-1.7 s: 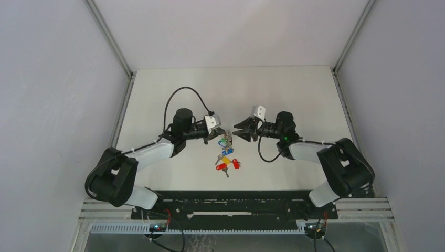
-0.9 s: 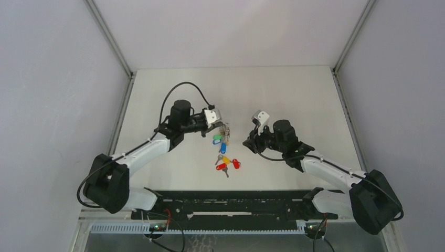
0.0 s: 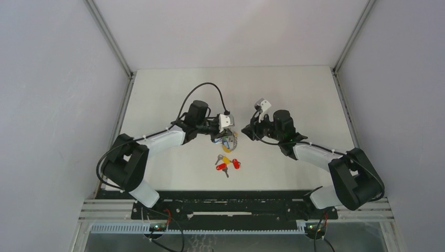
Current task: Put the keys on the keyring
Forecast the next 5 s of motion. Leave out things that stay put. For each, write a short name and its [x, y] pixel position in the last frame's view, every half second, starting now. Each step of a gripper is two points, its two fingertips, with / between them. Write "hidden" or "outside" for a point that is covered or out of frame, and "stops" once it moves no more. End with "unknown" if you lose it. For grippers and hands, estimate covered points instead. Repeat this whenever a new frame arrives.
robot's right gripper: [242, 130]/[245, 127] [240, 142]/[243, 138] [243, 161]/[247, 161] [244, 169]/[248, 165] [235, 164]/[240, 158] [232, 170]/[234, 163] [232, 166]/[230, 159] [228, 166]/[226, 161] [226, 166]/[223, 161] [226, 166]/[224, 162] [226, 166]/[225, 165]

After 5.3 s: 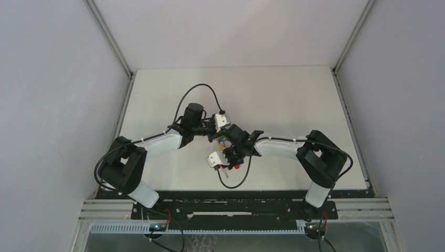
key with red tag: [223, 170] [236, 168] [253, 167] [256, 162] [258, 158] stops
robot's right gripper: [227, 166]/[226, 165] [237, 166]/[237, 166] [255, 166]/[256, 166] [265, 160]/[265, 160] [259, 150]/[260, 150] [257, 145]/[260, 144] [257, 149]/[259, 148] stops

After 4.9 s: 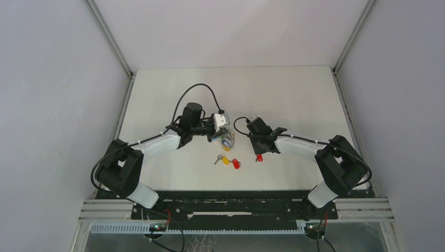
key with red tag: [259, 158] [259, 158] hidden [244, 141] [241, 140] [237, 143] stops
robot's left gripper: [228, 133]/[228, 133] [228, 133]/[228, 133] [229, 133]/[229, 133] [230, 136]/[230, 136] [230, 140]/[230, 140] stops
robot's right gripper: [258, 151]/[259, 150] [258, 151]/[259, 151] [253, 146]/[253, 145] [246, 137]/[246, 137] [241, 136]/[241, 136] [237, 139]/[237, 138] stops

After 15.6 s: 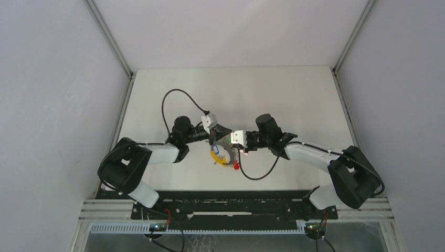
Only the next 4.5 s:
robot's left gripper: [232, 131]/[232, 131] [229, 136]/[230, 137] [230, 146]/[232, 148] [238, 147]/[239, 148] [235, 149]/[236, 150] [234, 148]/[236, 149] [234, 148]/[236, 149] [234, 149]/[235, 150] [234, 150]/[234, 150] [233, 147]/[233, 147]
robot's right gripper: [237, 144]/[237, 142] [240, 139]/[242, 133] [246, 140]/[250, 137] stops

